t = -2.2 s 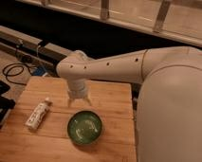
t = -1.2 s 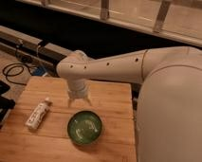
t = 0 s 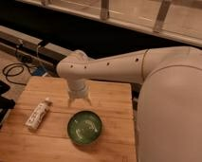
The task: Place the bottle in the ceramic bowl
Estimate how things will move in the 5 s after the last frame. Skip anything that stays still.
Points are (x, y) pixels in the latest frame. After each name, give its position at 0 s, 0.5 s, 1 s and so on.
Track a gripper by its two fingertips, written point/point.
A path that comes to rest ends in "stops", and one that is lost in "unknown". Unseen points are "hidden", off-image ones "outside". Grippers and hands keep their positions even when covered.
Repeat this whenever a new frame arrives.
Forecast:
robot's right gripper: (71, 107)/(90, 105) (63, 101)/(83, 97) (46, 98)/(65, 92) (48, 98)/(67, 93) (53, 102)/(72, 96) (39, 100)/(58, 95) (29, 98)/(48, 93) (32, 102)/(51, 97) (34, 106)/(53, 102) (32, 111)/(51, 107) (29, 116)/(48, 112)

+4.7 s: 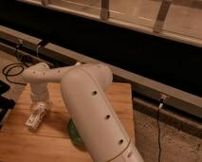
white-labeled plastic bottle: (38, 115) (37, 116) (37, 117) (38, 115) (41, 100) (53, 93) (68, 97) (74, 101) (78, 108) (83, 115) (87, 122)
robot's right gripper: (31, 113)/(50, 109) (28, 118)/(46, 114) (34, 118)/(39, 117) (37, 115)/(38, 115) (38, 101)/(39, 101) (52, 93)/(54, 93) (68, 97)/(70, 96) (73, 99)/(74, 99) (68, 97)/(69, 97) (73, 104)/(75, 104) (88, 118)/(89, 118)

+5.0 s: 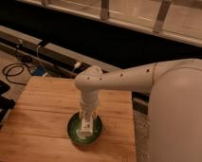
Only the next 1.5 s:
robot's right gripper: (88, 118)/(89, 118) (86, 121)/(94, 121) (79, 121)/(100, 120) (78, 121)/(101, 120)

